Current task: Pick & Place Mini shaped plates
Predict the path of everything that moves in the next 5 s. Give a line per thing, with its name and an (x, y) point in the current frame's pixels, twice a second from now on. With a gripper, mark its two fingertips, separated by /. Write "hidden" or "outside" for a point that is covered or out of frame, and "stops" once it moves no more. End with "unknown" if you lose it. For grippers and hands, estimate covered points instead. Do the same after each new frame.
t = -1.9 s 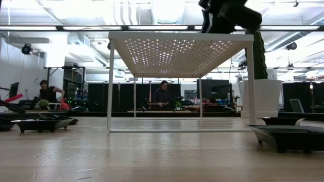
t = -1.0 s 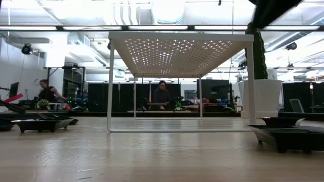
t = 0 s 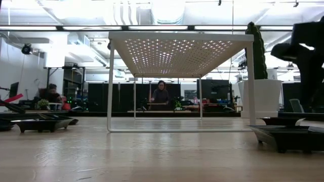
small black plate: (283, 121) (283, 121) (282, 121) (281, 121) (280, 121) (277, 105) (274, 84) (273, 77) (271, 68) (259, 44) (230, 24)
robot's right gripper: (311, 108)/(303, 105) (305, 115)/(298, 112) (302, 122)/(295, 119) (300, 124)/(294, 121) (292, 123)/(291, 123) (283, 102)/(283, 102) (282, 78)/(281, 78) (283, 76)/(283, 76) (280, 63)/(280, 63) (265, 41)/(265, 41) (234, 21)/(234, 21)

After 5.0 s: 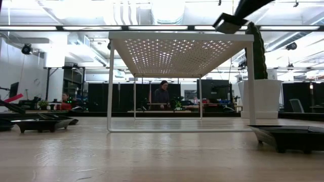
small black plate: (230, 24) (209, 24) (203, 32) hidden hidden hidden hidden hidden hidden hidden hidden
robot's right gripper: (234, 21)/(234, 21) (210, 21)/(210, 21) (203, 37)/(203, 37) (201, 42)/(201, 42) (202, 44)/(202, 43) (199, 36)/(199, 34) (211, 15)/(210, 15) outside/(237, 0) (288, 50)/(280, 52) outside/(307, 103) outside

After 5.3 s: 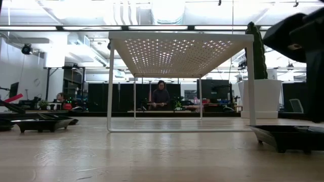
black hexagonal plate: (292, 138) (292, 138) (292, 138) (290, 137) (280, 129) (247, 49) (220, 8) (207, 13) (205, 29) hidden hidden
robot's right gripper: outside/(316, 119) outside/(315, 130) outside/(317, 134) outside/(319, 139) outside (274, 42)/(274, 42) outside (218, 6)/(218, 6) (211, 32)/(211, 32) (204, 40)/(204, 40) (204, 43)/(204, 43)

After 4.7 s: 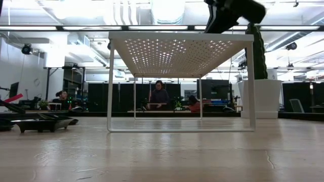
black footed plate: (43, 125) (43, 125) (43, 125) (43, 125) (43, 125) (43, 125) (43, 125) (43, 125) (43, 125) (45, 116) (53, 69)
robot's left gripper: outside outside outside outside outside (49, 33)/(25, 17) (51, 91)/(34, 93) (55, 112)/(41, 121) (54, 111)/(46, 116) (44, 114)/(44, 114) (39, 56)/(39, 56)
robot's right gripper: (203, 41)/(203, 41) (204, 44)/(204, 43) (204, 44)/(203, 42) (206, 27)/(205, 26) outside outside outside outside outside outside outside

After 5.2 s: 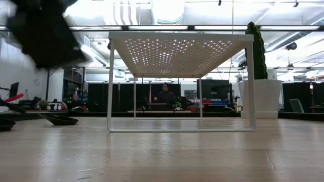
black footed plate: (56, 50) hidden hidden hidden hidden hidden hidden (175, 2) (189, 1) (196, 20) (199, 31)
robot's left gripper: (43, 2)/(43, 1) outside outside outside outside outside outside outside outside outside outside
robot's right gripper: outside outside outside outside outside outside outside outside outside (204, 16)/(204, 16) (201, 35)/(201, 35)

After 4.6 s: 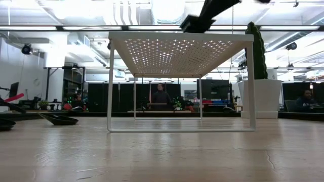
black footed plate: (196, 25) (199, 32) hidden hidden hidden hidden hidden hidden hidden hidden hidden
robot's right gripper: (201, 21)/(201, 21) (203, 36)/(203, 35) (199, 41)/(199, 41) (200, 43)/(200, 43) (200, 44)/(199, 42) (206, 8)/(204, 7) outside outside outside outside outside

